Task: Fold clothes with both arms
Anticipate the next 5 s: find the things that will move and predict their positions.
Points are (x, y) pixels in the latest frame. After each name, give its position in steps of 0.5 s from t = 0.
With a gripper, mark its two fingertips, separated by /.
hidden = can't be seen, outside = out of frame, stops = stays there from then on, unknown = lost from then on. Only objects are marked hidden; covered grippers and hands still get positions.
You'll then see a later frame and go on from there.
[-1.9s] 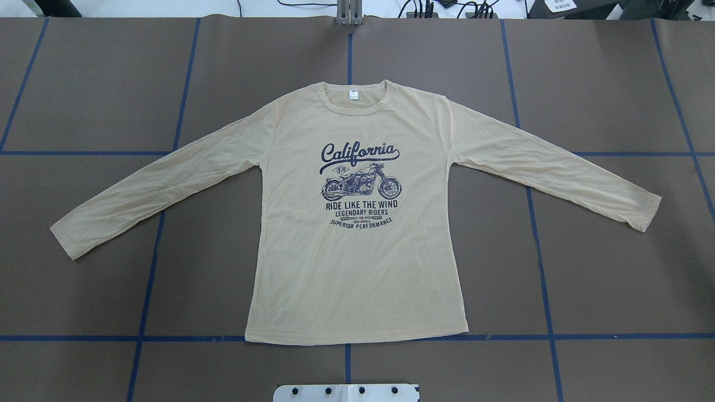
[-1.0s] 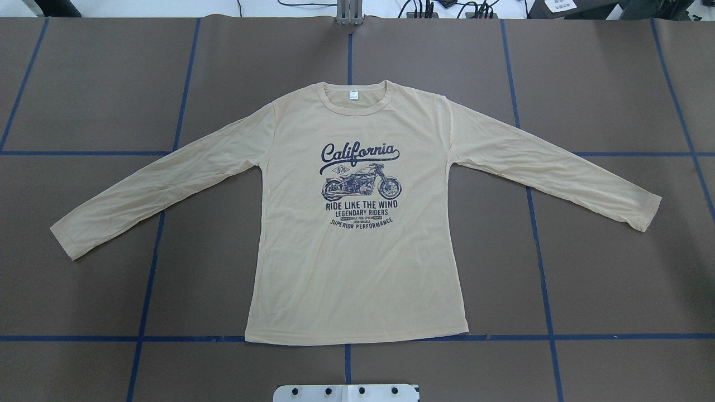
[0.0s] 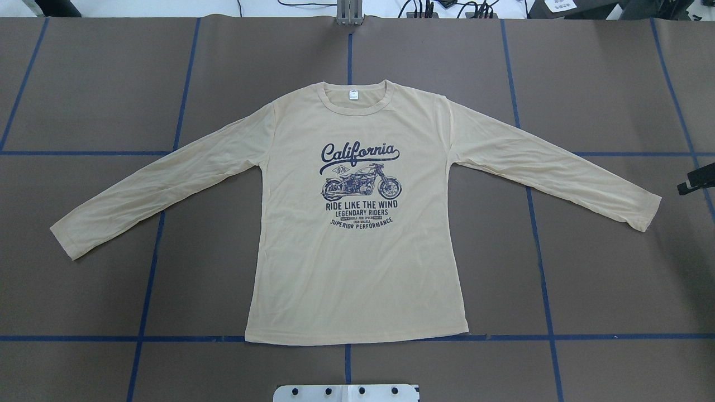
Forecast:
cream long-sleeve shirt: (354, 205) (354, 205) (354, 205) (354, 205) (354, 205) (353, 205) (351, 205) (344, 206) (337, 208) (334, 210) (332, 211)
robot's right gripper: (680, 191)/outside (649, 194)/(684, 201) (643, 193)/(676, 201) (644, 195)/(674, 201) (647, 196)/(665, 201) (646, 191)/(647, 191) (596, 150)/(597, 151) (500, 108)/(501, 108) (413, 84)/(414, 85) (328, 81)/(329, 81) (290, 111)/(291, 111)

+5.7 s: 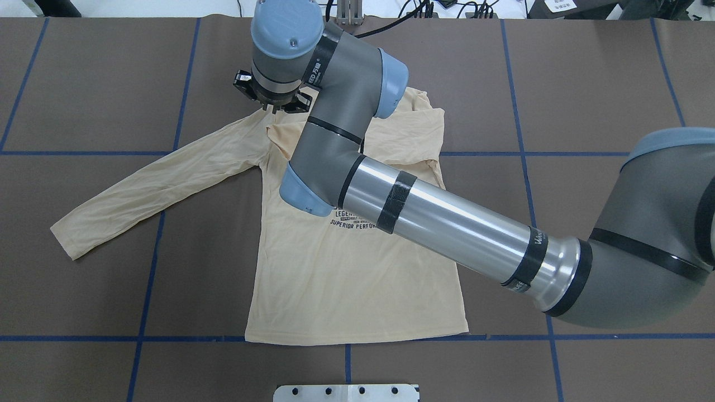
robot's left gripper: outside outside outside (2, 179)/(36, 188) (20, 207)/(55, 210) (30, 220)/(65, 221) (34, 222)/(64, 223) (35, 224)/(63, 225) (36, 224)/(64, 225) (39, 226)/(66, 227) (43, 228)/(67, 229)
robot's right gripper: (268, 107)/(274, 110) (248, 109)/(275, 118) (293, 118)/(333, 134) (422, 121)/(459, 134) (496, 127)/(534, 137) (501, 130)/(540, 140) (501, 131)/(540, 141) (499, 132)/(538, 142) stops

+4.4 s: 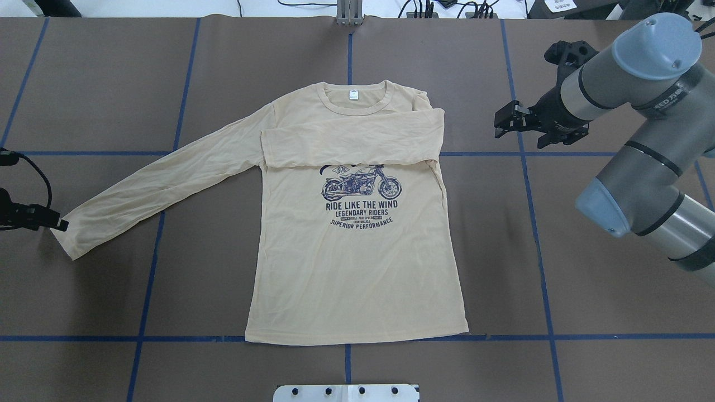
cream long-sleeve shirt: (330, 212) (330, 212) (330, 212) (334, 212) (339, 212) (346, 214) (353, 216) stops
robot's left gripper: (38, 226)/(65, 227) (42, 228)/(66, 229) (50, 229)/(65, 230) (70, 222)/(70, 222) (150, 163)/(150, 163) (274, 117)/(274, 117) (385, 104)/(385, 104) (413, 120)/(422, 117) (387, 121)/(423, 104) (318, 131)/(359, 111) (307, 132)/(348, 113)
robot's right gripper: (497, 135)/(536, 144) (497, 136)/(536, 145) (497, 137)/(536, 146) (499, 138)/(537, 147) (521, 140)/(559, 147) (550, 140)/(590, 144) (563, 137)/(603, 141) (562, 135)/(603, 139) (544, 141)/(585, 149) (475, 197)/(515, 216) (441, 269)/(477, 296)

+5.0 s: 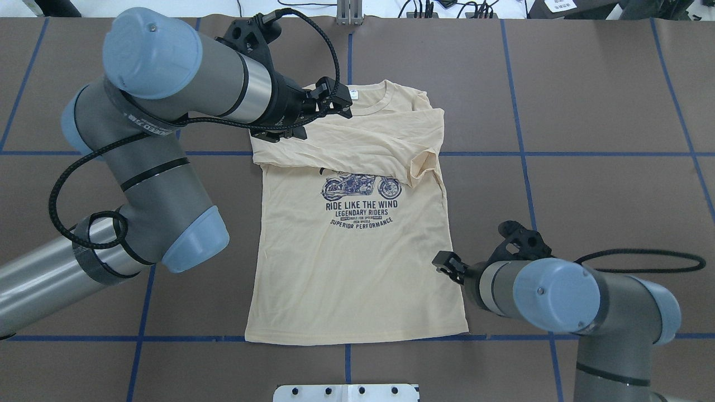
robot's left gripper: (307, 132)/(348, 113) (307, 132)/(348, 113) (307, 132)/(348, 113) (307, 133)/(349, 113) (308, 133)/(349, 114) (304, 135)/(345, 116) (276, 173)/(315, 155) (255, 292)/(290, 277) (246, 340)/(278, 324) (243, 340)/(274, 325) (242, 340)/(270, 326)
robot's right gripper: (442, 267)/(478, 294) (440, 299)/(473, 325) (442, 313)/(474, 337) (445, 317)/(473, 337) (450, 322)/(465, 333) (454, 326)/(458, 330) (458, 330)/(459, 331) stops

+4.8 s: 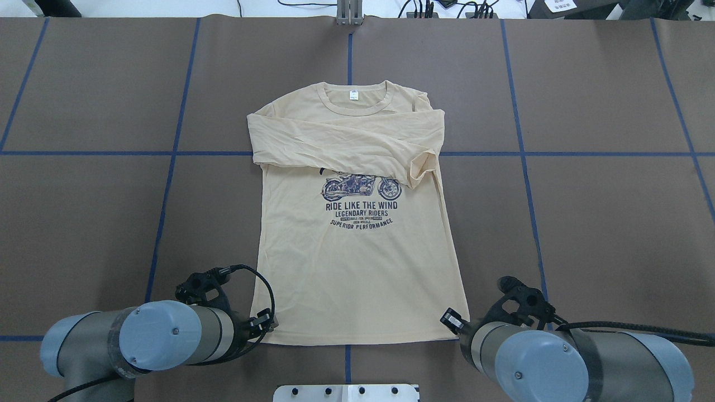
cream long-sleeve shirt: (354, 217) (354, 217) (354, 217) (354, 206) (352, 178) (352, 161) (351, 152) stops
robot's left gripper: (241, 340)/(271, 326) (248, 336)/(265, 328) (257, 334)/(257, 333) (248, 321)/(249, 320) (247, 227)/(247, 226) (248, 150)/(249, 150) (252, 114)/(253, 114) (257, 104)/(257, 104) (255, 101)/(256, 101) stops
robot's right gripper: (462, 333)/(462, 333) (462, 332)/(462, 333) (461, 332)/(461, 332) (467, 304)/(467, 304) (463, 228)/(464, 228) (454, 152)/(455, 152) (447, 112)/(447, 112) (436, 104)/(436, 104) (433, 104)/(434, 104) (427, 102)/(434, 107) (422, 98)/(436, 107)

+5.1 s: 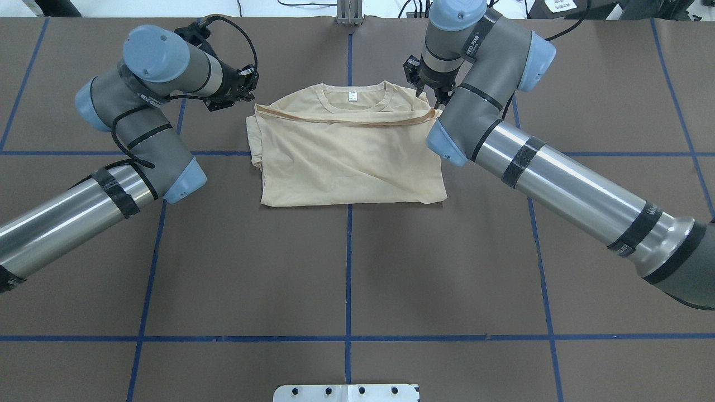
cream long-sleeve shirt: (349, 147) (349, 147) (349, 147) (349, 147) (349, 148) (349, 149) (349, 150) (374, 214) (384, 246) (385, 254) (385, 254)
robot's left gripper: (249, 97)/(251, 96) (237, 87)/(244, 82) (234, 79)/(243, 72) (229, 79)/(239, 71) (227, 82)/(237, 74) (227, 82)/(236, 75) (227, 82)/(237, 74) (233, 83)/(242, 75) (237, 103)/(248, 93) (253, 180)/(268, 168) (264, 228)/(280, 217)
robot's right gripper: (420, 95)/(436, 106) (416, 95)/(440, 112) (419, 142)/(448, 164) (419, 164)/(441, 191) (430, 174)/(452, 201) (432, 181)/(448, 201) (440, 196)/(441, 197) (427, 295)/(428, 296) (402, 381)/(413, 390) (401, 309)/(440, 344) (418, 261)/(454, 298)

